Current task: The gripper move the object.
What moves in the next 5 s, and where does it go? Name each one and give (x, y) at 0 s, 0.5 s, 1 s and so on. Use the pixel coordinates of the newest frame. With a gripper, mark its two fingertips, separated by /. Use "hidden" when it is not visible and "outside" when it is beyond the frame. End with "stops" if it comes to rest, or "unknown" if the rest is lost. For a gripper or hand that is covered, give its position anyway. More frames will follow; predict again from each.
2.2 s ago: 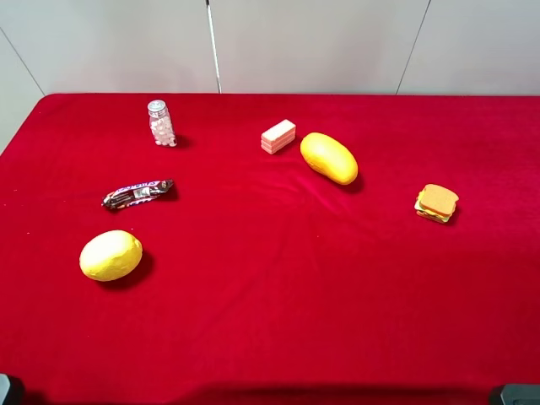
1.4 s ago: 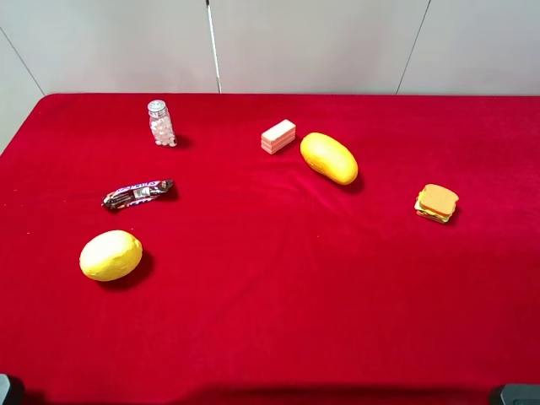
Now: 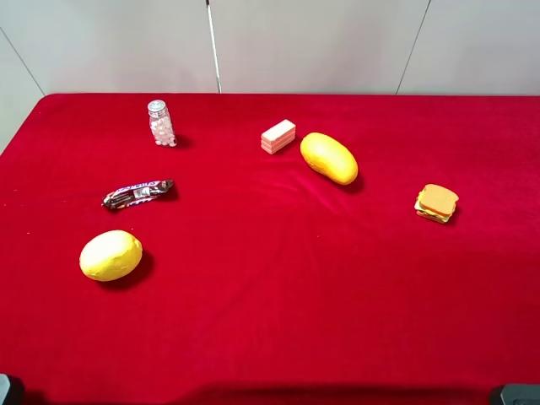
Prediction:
black robot gripper: outside outside (508, 106)/(538, 79) (452, 104)/(484, 75) (409, 114)/(438, 84) (374, 127)/(400, 96) (355, 134)/(380, 103) (334, 131)/(359, 101) (319, 136)/(345, 106) (314, 152)/(340, 121) (309, 167)/(335, 134)

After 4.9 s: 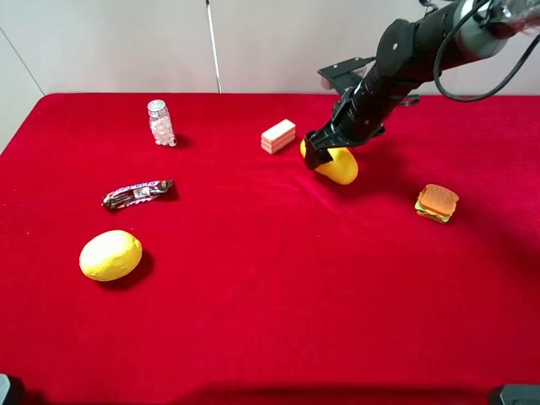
yellow mango: (329, 158) (329, 158) (329, 158) (331, 157) (332, 150) (336, 143) (341, 147) (329, 170) (307, 200) (292, 237) (293, 273)
black robot gripper: (310, 166)/(336, 133) (305, 172)/(333, 138) (308, 177)/(334, 143) (313, 173)/(332, 146) (314, 166)/(334, 139) (317, 161)/(337, 133) (319, 168)/(341, 137) (305, 194)/(329, 160) (284, 225)/(309, 188) (273, 262)/(298, 223) (277, 297)/(301, 257)

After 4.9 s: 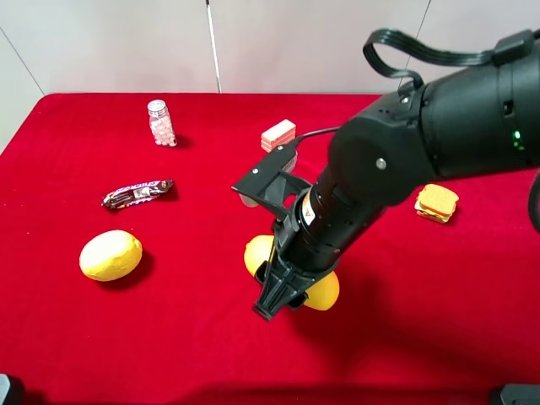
yellow mango: (292, 272) (296, 282) (295, 285) stops
black robot gripper: (276, 295)/(300, 256) (282, 304)/(305, 266) (283, 305)/(305, 269) (283, 305)/(305, 269) (283, 305)/(305, 269) (279, 312)/(309, 263) (275, 313)/(311, 253) (282, 296)/(321, 233) (303, 272)/(344, 202) (360, 273)/(406, 190) (439, 305)/(480, 213)

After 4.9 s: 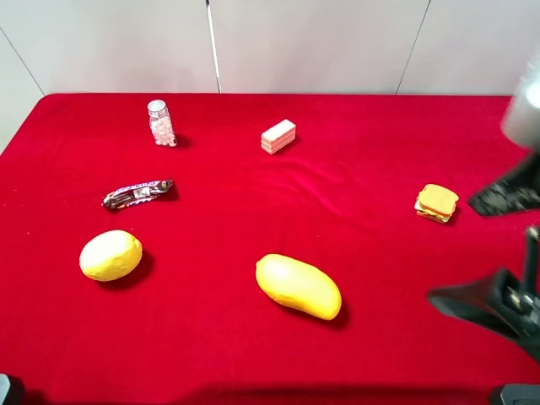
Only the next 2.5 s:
black robot gripper: (428, 295)/(469, 203) (472, 334)/(514, 242) (492, 374)/(522, 269) outside outside outside

